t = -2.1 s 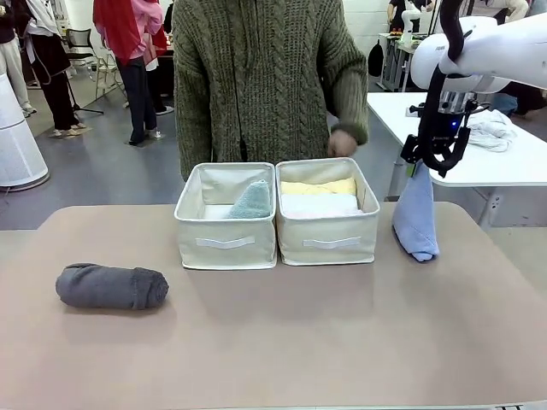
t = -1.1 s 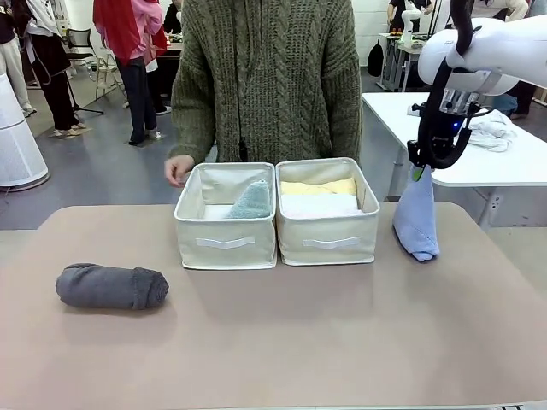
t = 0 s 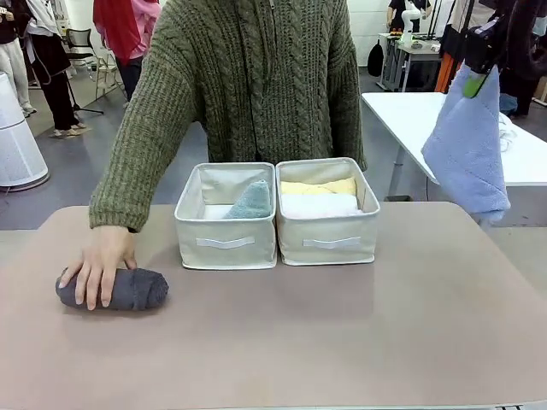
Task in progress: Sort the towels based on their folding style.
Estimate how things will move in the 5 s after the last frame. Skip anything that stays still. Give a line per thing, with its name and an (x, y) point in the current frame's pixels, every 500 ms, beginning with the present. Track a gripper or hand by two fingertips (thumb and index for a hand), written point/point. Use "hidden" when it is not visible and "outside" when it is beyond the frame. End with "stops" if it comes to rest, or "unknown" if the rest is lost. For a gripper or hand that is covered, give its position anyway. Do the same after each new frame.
light blue triangle-folded towel: (469, 146) (452, 150) (337, 153) (467, 139) (492, 162) (488, 167) (487, 166) stops
dark gray rolled towel: (112, 287) (114, 284) (154, 207) (255, 147) (327, 140) (337, 159) (334, 184) (330, 208) (328, 226) (328, 232) (328, 232)
hand on the left: (133, 271)/(105, 306) (131, 268)/(109, 296) (168, 188)/(146, 215) (258, 126)/(259, 150) (324, 124)/(336, 145) (335, 146)/(347, 165) (333, 171)/(342, 189) (332, 197)/(337, 213) (336, 208)/(334, 223) (334, 211)/(334, 226) (333, 201)/(335, 221)
hand on the right: outside outside outside outside (389, 173)/(390, 178) (371, 177)/(376, 184) (349, 183)/(358, 193) (327, 188)/(340, 202) (325, 194)/(339, 210) (325, 198)/(340, 215) (324, 176)/(336, 194)
robot's right gripper: (476, 93)/(468, 94) (454, 99)/(447, 100) (332, 107)/(327, 109) (471, 78)/(465, 78) (519, 111)/(513, 111) (504, 113)/(498, 113) stops

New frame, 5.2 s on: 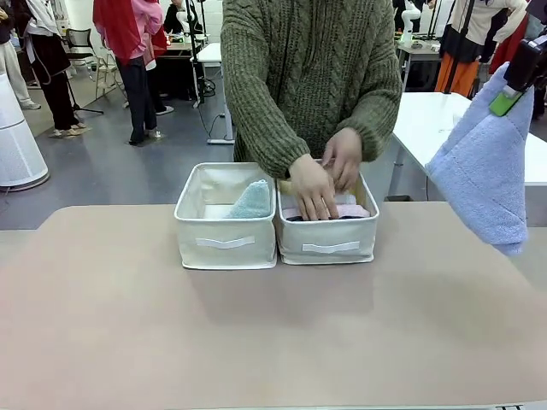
light blue triangle-folded towel: (485, 165) (485, 165) (432, 130) (300, 107) (284, 110) (267, 113) (242, 120) (219, 140) (215, 157) (220, 165) (219, 168)
hand on the left: (332, 196)/(336, 219) (288, 118)/(297, 128) (211, 167)/(205, 173) outside outside outside outside outside outside outside outside
hand on the right: (323, 165)/(334, 184) (379, 165)/(382, 169) outside outside outside outside (372, 199)/(377, 207) (372, 199)/(377, 207) (369, 200)/(373, 207) outside outside
robot's right gripper: (502, 112)/(496, 112) (502, 112)/(496, 112) (433, 77)/(428, 79) (288, 67)/(285, 71) (274, 74)/(271, 78) (272, 76)/(269, 80) (232, 90)/(232, 95) (211, 111)/(212, 116) (211, 130)/(212, 135) (215, 137)/(216, 141) (215, 140)/(216, 144)

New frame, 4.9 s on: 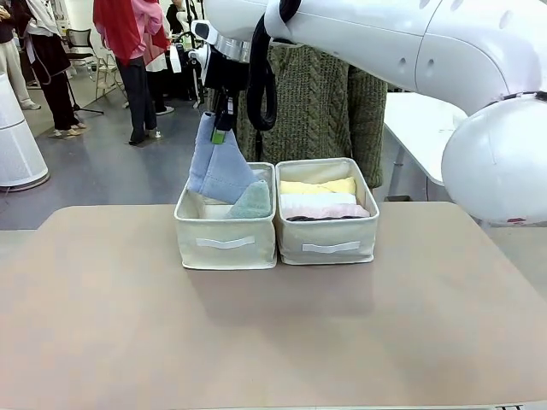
light blue triangle-folded towel: (219, 166) (218, 176) (218, 186) (217, 191) (216, 197) (216, 198) (216, 197) (215, 198) (212, 199) stops
robot's right gripper: (215, 138)/(215, 142) (218, 152)/(218, 156) (218, 162)/(218, 165) (217, 172)/(217, 175) (216, 180)/(216, 183) (214, 175)/(216, 185) (213, 168)/(216, 184) (213, 167)/(216, 183) (213, 152)/(216, 170) (215, 141)/(218, 158) (216, 142)/(219, 159)

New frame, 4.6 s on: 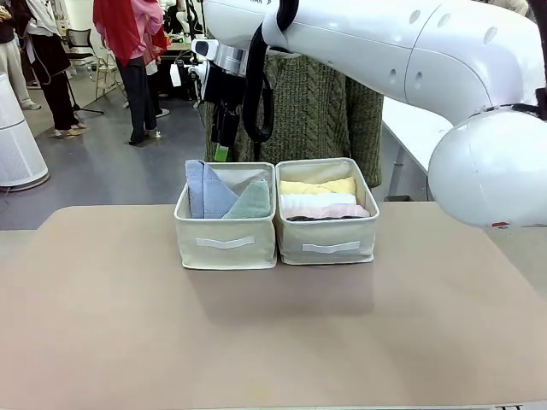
robot's right gripper: (215, 142)/(218, 160) (218, 141)/(220, 158) (302, 114)/(296, 126) (391, 166)/(380, 179) (399, 166)/(387, 182) (401, 168)/(393, 183) (513, 91)/outside outside outside stops

